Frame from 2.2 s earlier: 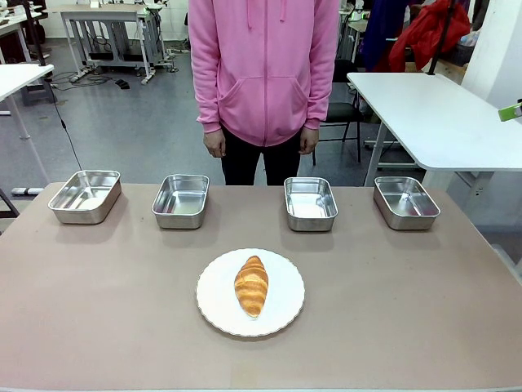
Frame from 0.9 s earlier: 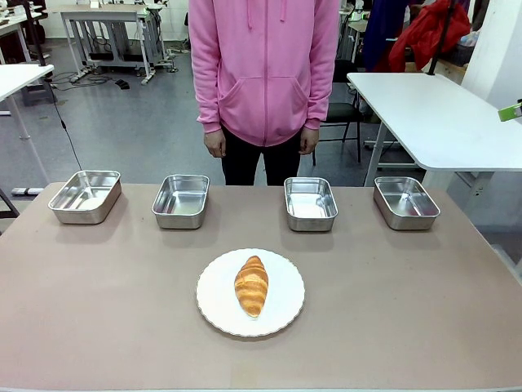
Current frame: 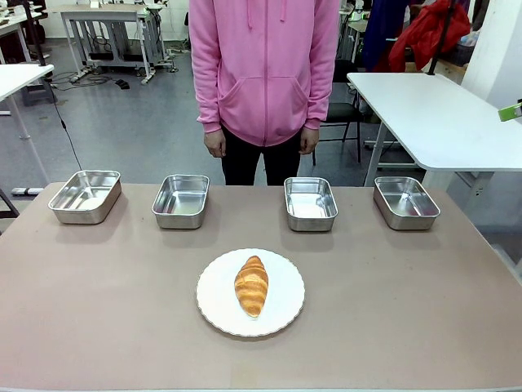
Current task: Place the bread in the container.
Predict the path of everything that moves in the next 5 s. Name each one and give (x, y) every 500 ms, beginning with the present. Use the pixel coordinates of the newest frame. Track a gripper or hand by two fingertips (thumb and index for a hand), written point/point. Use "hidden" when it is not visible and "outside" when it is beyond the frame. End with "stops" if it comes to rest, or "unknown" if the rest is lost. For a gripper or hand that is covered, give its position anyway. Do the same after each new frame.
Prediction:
hand on the left: (224, 155)/(219, 156) (224, 155)/(219, 155) (224, 152)/(219, 153) (230, 151)/(225, 152) (242, 153)/(237, 154) (245, 153)/(240, 154) (233, 153)/(228, 154) (218, 156)/(213, 157) stops
hand on the right: (301, 152)/(305, 154) (302, 153)/(306, 155) (305, 158)/(310, 163) (303, 166)/(310, 172) (303, 166)/(304, 177) (302, 167)/(304, 178) (300, 166)/(304, 177) (297, 165)/(303, 177) stops
robot's right gripper: (520, 106)/(502, 115) (520, 106)/(502, 115) (520, 106)/(502, 115) (520, 106)/(502, 115) (520, 106)/(502, 115) (520, 106)/(502, 115) (515, 105)/(495, 113) (422, 120)/(393, 123) (347, 170)/(312, 174) (328, 196)/(289, 197) (327, 196)/(288, 198)

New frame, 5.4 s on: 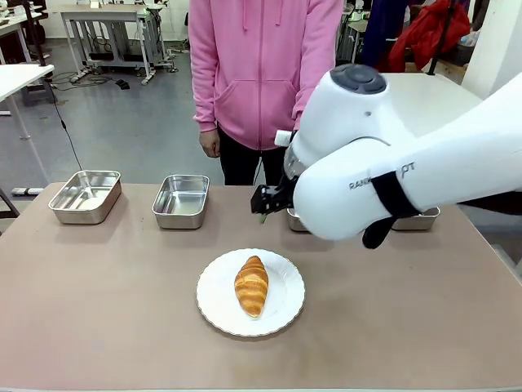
croissant bread: (251, 286) (251, 286) (251, 286) (251, 286) (251, 286) (250, 287) (258, 254) (266, 220) (305, 185) (315, 185) (316, 189)
robot's right gripper: (302, 222)/(262, 219) (281, 262)/(241, 255) (274, 282)/(233, 275) (272, 291)/(232, 284) (263, 293)/(235, 288) (260, 292)/(236, 289) (257, 287)/(237, 284) (272, 222)/(253, 220) (309, 187)/(293, 186) (318, 187)/(303, 186) (319, 191)/(304, 190)

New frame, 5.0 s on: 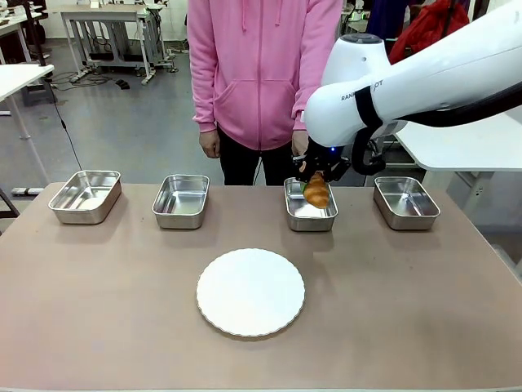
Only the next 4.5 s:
croissant bread: (316, 189) (317, 194) (315, 197) (316, 207) stops
hand on the right: (296, 162)/(303, 176) (296, 161)/(303, 175) (296, 160)/(303, 174) (296, 157)/(303, 170) (297, 156)/(303, 165) (298, 154)/(303, 160) (299, 153)/(303, 156) stops
robot's right gripper: (319, 191)/(304, 190) (319, 197)/(305, 195) (323, 196)/(300, 194) (326, 194)/(295, 191) (326, 194)/(295, 191) (326, 194)/(295, 191) (328, 183)/(294, 181) (353, 202)/(313, 203) (377, 228)/(335, 232) (376, 229)/(335, 233)

